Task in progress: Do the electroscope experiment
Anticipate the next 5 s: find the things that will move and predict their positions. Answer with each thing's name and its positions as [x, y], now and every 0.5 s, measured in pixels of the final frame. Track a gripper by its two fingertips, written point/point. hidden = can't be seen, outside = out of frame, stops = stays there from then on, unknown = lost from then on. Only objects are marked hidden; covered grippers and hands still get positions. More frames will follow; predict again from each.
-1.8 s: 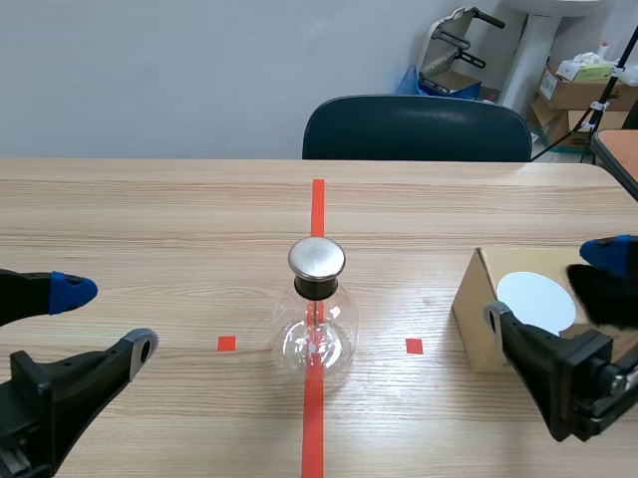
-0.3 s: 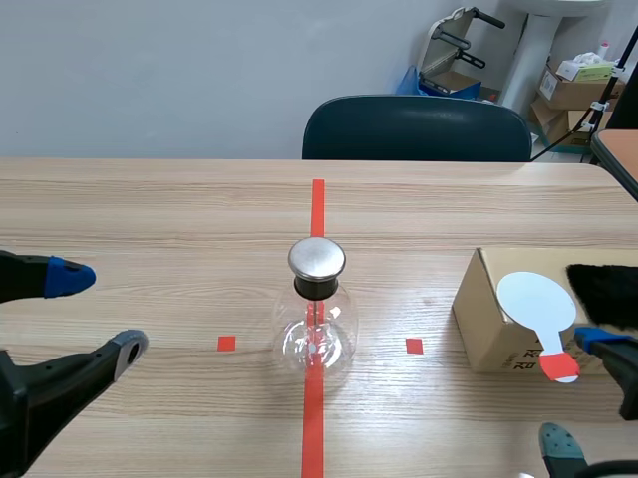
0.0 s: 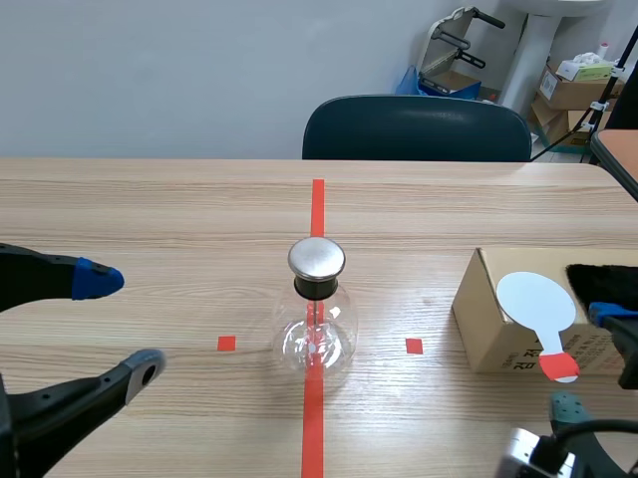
robot's left gripper: [124, 287]/[159, 348] [152, 327]/[173, 411] [157, 339]/[176, 427] [157, 340]/[177, 429] [156, 337]/[176, 423] stops
robot's right gripper: [556, 400]/[595, 321] [534, 385]/[570, 308] [538, 384]/[573, 307] [555, 350]/[556, 349] stops

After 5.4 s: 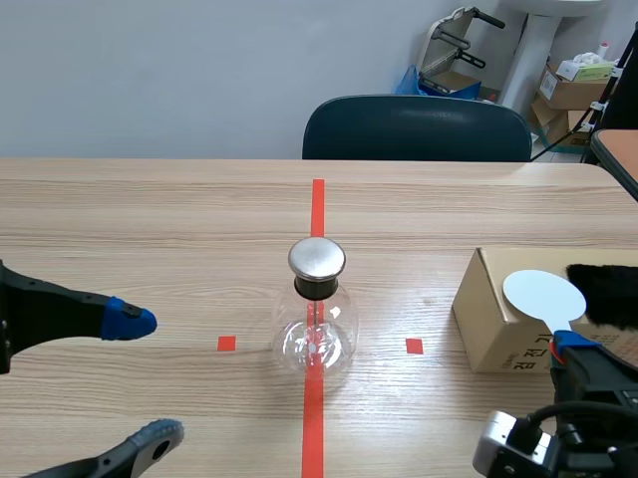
white plastic paddle: [548, 307] [540, 307] [500, 261] [459, 216] [443, 215] [434, 226] [431, 228] stops
robot's left gripper: [154, 331]/[176, 415] [142, 312]/[167, 373] [169, 356]/[169, 356] [185, 366]/[185, 366] [211, 378]/[211, 378] [228, 368]/[228, 368] [232, 370]/[232, 370] [226, 362]/[226, 362] stops
robot's right gripper: [560, 349]/[561, 348] [553, 349]/[553, 348] [527, 284]/[528, 283] [464, 247]/[464, 246] [443, 257]/[444, 256] [437, 271]/[437, 270] stops

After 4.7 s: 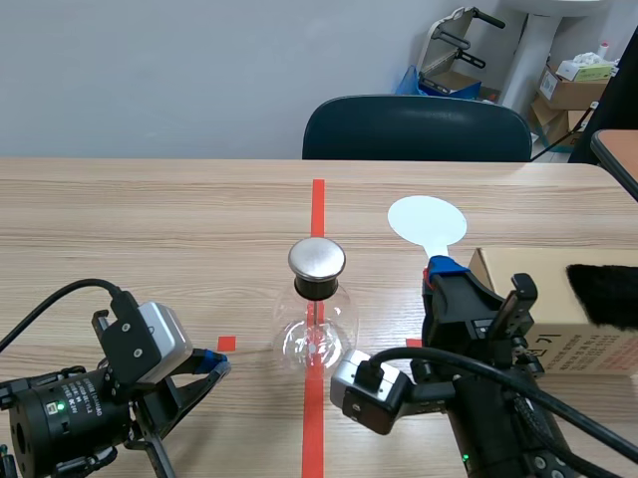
white plastic paddle: [430, 232] [430, 232] [430, 232] [430, 232] [422, 232] [402, 234] [382, 235] [374, 235] [374, 236] [375, 236] [449, 231]
robot's right gripper: [434, 274]/[435, 273] [434, 274]/[435, 273] [434, 274]/[435, 273] [434, 274]/[435, 273] [434, 274]/[435, 273] [434, 274]/[435, 273] [414, 273]/[415, 272] [344, 297]/[344, 296] [338, 301]/[338, 299] [368, 287]/[369, 286] [466, 269]/[467, 268]

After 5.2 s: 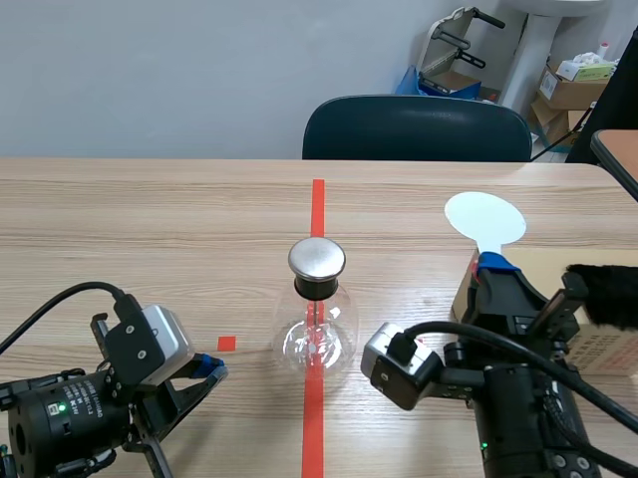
white plastic paddle: [486, 228] [432, 227] [335, 249] [327, 255] [368, 246] [408, 237] [433, 232] [433, 232] [433, 232] [433, 232] [481, 245]
robot's right gripper: [483, 270]/[484, 268] [432, 271]/[432, 270] [351, 296]/[352, 295] [345, 301]/[345, 300] [365, 292]/[365, 290] [437, 274]/[438, 273] [437, 274]/[438, 273] [437, 274]/[438, 273] [437, 274]/[438, 273] [437, 274]/[438, 273] [496, 287]/[497, 286]

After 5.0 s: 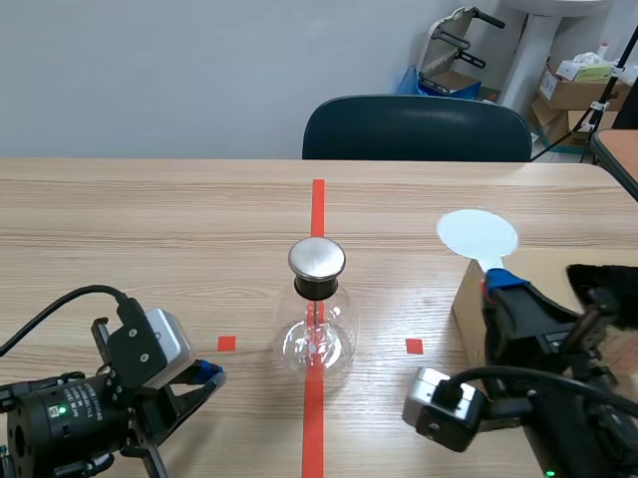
white plastic paddle: [481, 245] [592, 207] [629, 220] [616, 267] [604, 313] [615, 323] [634, 316] [621, 331] [622, 335] [619, 335] hidden
robot's left gripper: [222, 377]/[222, 377] [196, 383]/[209, 443] [190, 386]/outside [177, 366]/outside [179, 365]/outside [179, 365]/[182, 476] [179, 366]/outside [182, 362]/[188, 473] stops
robot's right gripper: [496, 287]/[497, 286] outside outside outside outside outside outside outside outside outside outside

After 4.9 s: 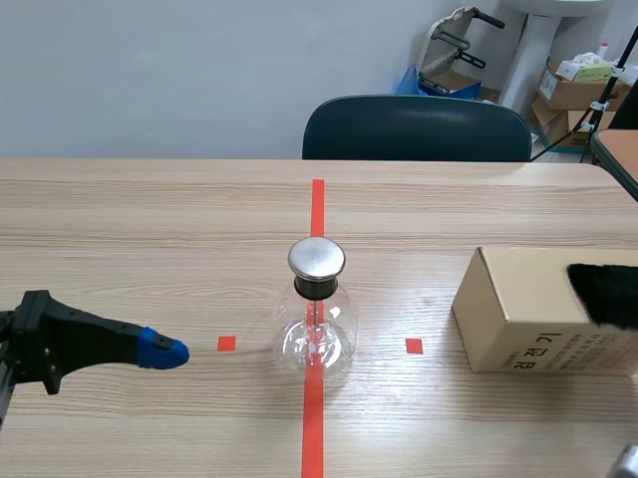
white plastic paddle: hidden hidden hidden hidden hidden hidden hidden [634, 332] [629, 337] [623, 339] [630, 338]

